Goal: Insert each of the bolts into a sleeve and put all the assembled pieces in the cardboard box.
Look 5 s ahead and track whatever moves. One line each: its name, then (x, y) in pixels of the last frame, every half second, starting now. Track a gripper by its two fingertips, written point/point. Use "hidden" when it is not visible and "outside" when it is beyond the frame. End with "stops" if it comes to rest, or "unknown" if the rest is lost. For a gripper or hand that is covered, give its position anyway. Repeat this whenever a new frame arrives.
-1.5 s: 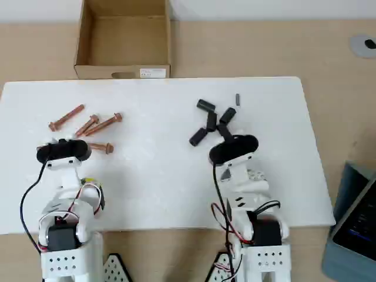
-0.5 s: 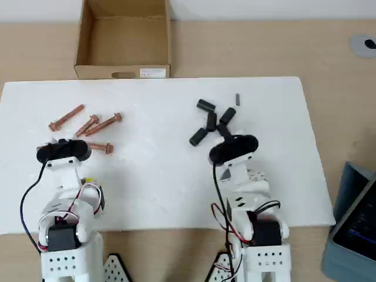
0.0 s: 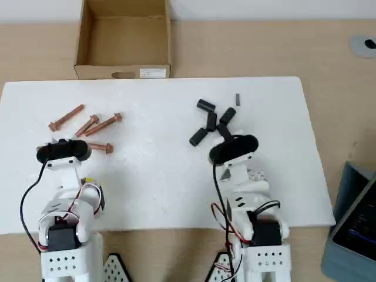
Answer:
left gripper: (76, 177)/(83, 178) (76, 177)/(83, 178) (76, 177)/(83, 178) (76, 177)/(83, 178) (74, 173)/(80, 173) (66, 157)/(73, 157) (67, 152)/(82, 153) (70, 143)/(93, 146) (71, 142)/(94, 145) stops
right gripper: (229, 167)/(236, 165) (229, 167)/(236, 165) (229, 167)/(236, 165) (229, 167)/(236, 165) (231, 166)/(238, 164) (236, 156)/(243, 155) (233, 127)/(244, 123) (220, 100)/(234, 90) (214, 103)/(227, 92) (208, 107)/(221, 94) (205, 110)/(215, 97)

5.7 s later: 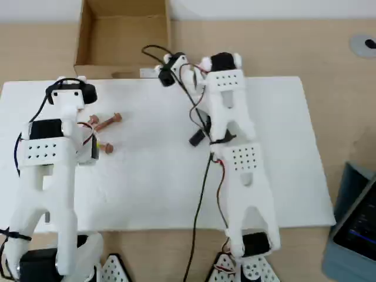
copper-colored bolt: (82, 129) (82, 129) (82, 129) (82, 129) (82, 129) (82, 129) (82, 129) (82, 128) (78, 124) (68, 106) (64, 133)
left gripper: (73, 141)/(95, 145) (71, 138)/(93, 142) (67, 129)/(88, 133) (67, 118)/(85, 126) (72, 116)/(88, 127) (77, 112)/(91, 122) (80, 113)/(93, 122) (84, 116)/(92, 122) (82, 109)/(89, 115) (70, 91)/(78, 95) (63, 117)/(72, 120)
right gripper: (204, 110)/(211, 101) (209, 88)/(217, 80) (223, 92)/(232, 86) (241, 118)/(252, 112) (251, 137)/(262, 132) (251, 135)/(262, 130) (251, 134)/(262, 129) (251, 133)/(262, 128) (251, 134)/(262, 129) (257, 132)/(268, 127) (258, 147)/(270, 143)

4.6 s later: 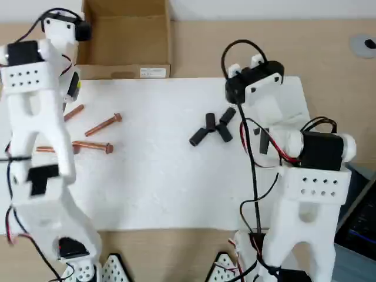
black cylindrical sleeve: hidden (264, 159) (267, 157) hidden hidden (167, 170) (164, 168) (164, 167) (165, 166) stops
copper-colored bolt: (66, 101) (63, 141) (65, 154) (93, 146) (108, 144) (123, 142) (136, 145) (143, 149) (154, 156) (161, 162) (166, 165)
left gripper: (68, 87)/(75, 90) (62, 125)/(71, 127) (60, 140)/(72, 139) (80, 137)/(93, 133) (93, 136)/(107, 130) (107, 135)/(121, 128) (119, 137)/(133, 131) (126, 139)/(140, 133) (137, 148)/(151, 142) (145, 155)/(159, 151) (136, 145)/(153, 144)
right gripper: (258, 131)/(269, 126) (258, 152)/(270, 148) (260, 159)/(273, 157) (230, 158)/(242, 153) (200, 166)/(210, 159) (169, 174)/(178, 164) (161, 174)/(170, 164) (160, 173)/(169, 163) (161, 172)/(170, 162) stops

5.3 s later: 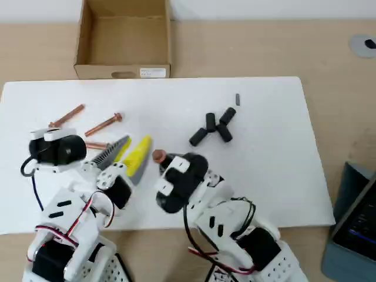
black cylindrical sleeve: (168, 163) hidden hidden hidden hidden hidden hidden (149, 59) stops
copper-colored bolt: (170, 166) (193, 143) (205, 125) hidden hidden hidden hidden (150, 61) stops
left gripper: (129, 136)/(148, 136) (100, 140)/(105, 141) (87, 154)/(93, 154) (88, 157)/(94, 159) stops
right gripper: (164, 169)/(173, 159) (185, 145)/(196, 137) (191, 113)/(203, 107) (160, 55)/(171, 49) (144, 48)/(154, 41) (142, 54)/(155, 46) (140, 56)/(159, 44) (157, 46)/(176, 36) (183, 49)/(201, 39) (200, 68)/(218, 58) (211, 97)/(228, 88)

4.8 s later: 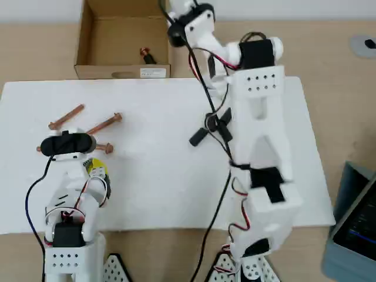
black cylindrical sleeve: (224, 133) (224, 133) (224, 133) (224, 133) (225, 133) hidden hidden hidden (241, 158) hidden hidden
left gripper: (89, 157)/(95, 159) (89, 157)/(95, 159) (89, 157)/(95, 159) (89, 157)/(95, 159) (89, 157)/(95, 159) (89, 157)/(95, 158) (90, 157)/(96, 157) (88, 152)/(95, 153) (83, 129)/(97, 132) (88, 109)/(104, 118) (94, 104)/(110, 115)
right gripper: (211, 89)/(228, 80) (212, 110)/(228, 101) (215, 123)/(231, 115) (218, 132)/(233, 124) (220, 135)/(231, 129) (224, 136)/(234, 130) (227, 136)/(238, 132) (233, 147)/(244, 143) (237, 160)/(249, 156) (244, 160)/(257, 157) (246, 159)/(259, 157)

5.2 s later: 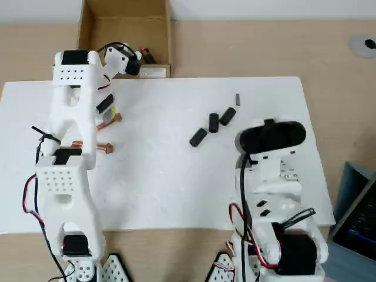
black cylindrical sleeve: hidden hidden hidden hidden hidden (250, 156) (251, 153) hidden hidden hidden (178, 164)
copper-colored bolt: (105, 125) (105, 125) (103, 118) (110, 105) (125, 99) (118, 145) (121, 145) (125, 143) (133, 139) (150, 149) (167, 159)
left gripper: (97, 106)/(112, 117) (106, 114)/(117, 123) (108, 106)/(116, 113) (116, 90)/(123, 95) (127, 81)/(137, 85) (116, 127)/(128, 129) (112, 134)/(125, 133) (110, 136)/(124, 130) (116, 134)/(130, 128) (133, 143)/(147, 138) (150, 152)/(164, 149)
right gripper: (246, 158)/(258, 156) (246, 158)/(258, 156) (246, 158)/(258, 156) (246, 158)/(258, 156) (246, 158)/(258, 156) (244, 157)/(257, 155) (236, 157)/(249, 155) (210, 168)/(221, 162) (186, 175)/(197, 167) (181, 173)/(191, 164) (176, 171)/(185, 161)

